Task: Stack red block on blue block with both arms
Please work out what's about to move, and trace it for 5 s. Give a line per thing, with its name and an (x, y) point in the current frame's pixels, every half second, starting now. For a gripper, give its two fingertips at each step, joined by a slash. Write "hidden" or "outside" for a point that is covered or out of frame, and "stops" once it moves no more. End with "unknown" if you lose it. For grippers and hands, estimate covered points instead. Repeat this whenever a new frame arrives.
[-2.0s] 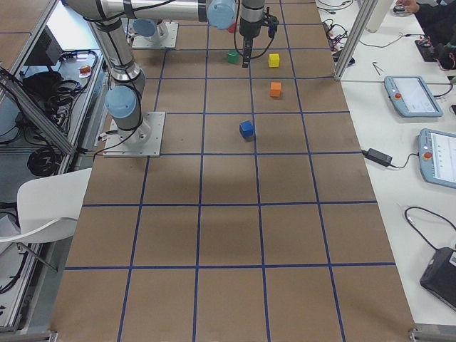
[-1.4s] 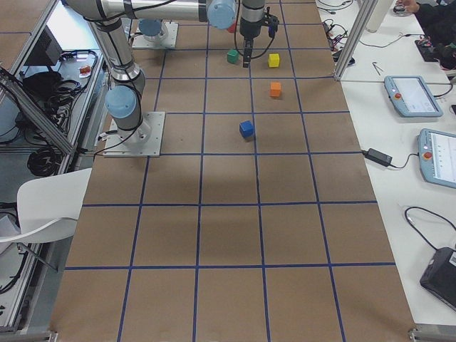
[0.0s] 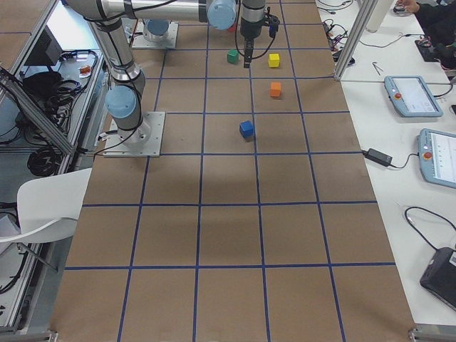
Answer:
red block: (232, 27) (232, 27) hidden hidden hidden (258, 63) (256, 68) (254, 72) stops
robot's left gripper: (228, 19)/(232, 27) (230, 21)/(233, 27) (237, 16)/(238, 22) (251, 21)/(251, 27) (258, 42)/(258, 48) (259, 60)/(259, 66) (257, 64)/(257, 73) (260, 40)/(261, 50) outside/(259, 8) outside outside
robot's right gripper: (247, 53)/(246, 67) (247, 53)/(246, 68) (247, 53)/(246, 68) (247, 54)/(246, 68) (247, 54)/(246, 68) (247, 54)/(246, 68) (247, 54)/(246, 68) (247, 54)/(246, 68) (249, 55)/(248, 69) (257, 56)/(257, 71) (260, 53)/(260, 66)

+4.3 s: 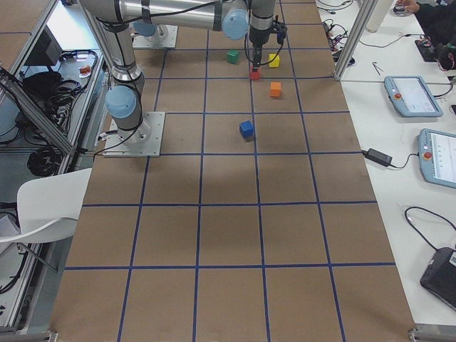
red block: (254, 72) (254, 72) (254, 72) (254, 72) (254, 72) (254, 72) (258, 67) (259, 79) (259, 96) (260, 113) (256, 118)
robot's right gripper: (255, 57)/(255, 71) (259, 53)/(259, 67) (258, 55)/(258, 68) (256, 59)/(257, 71) (256, 64)/(257, 76) (255, 68)/(256, 75) (259, 62)/(259, 69) (266, 71)/(266, 79) (265, 95)/(268, 104) (261, 110)/(266, 119) (256, 113)/(261, 122)

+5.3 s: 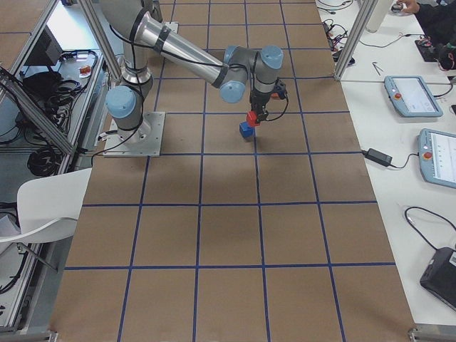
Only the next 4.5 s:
robot's right gripper: (253, 114)/(257, 123) (248, 116)/(251, 124) (247, 116)/(251, 125) (249, 117)/(253, 126) (249, 117)/(253, 126) (249, 111)/(255, 125) (247, 89)/(253, 104) (245, 61)/(248, 76) (242, 49)/(244, 63) (240, 46)/(242, 61)

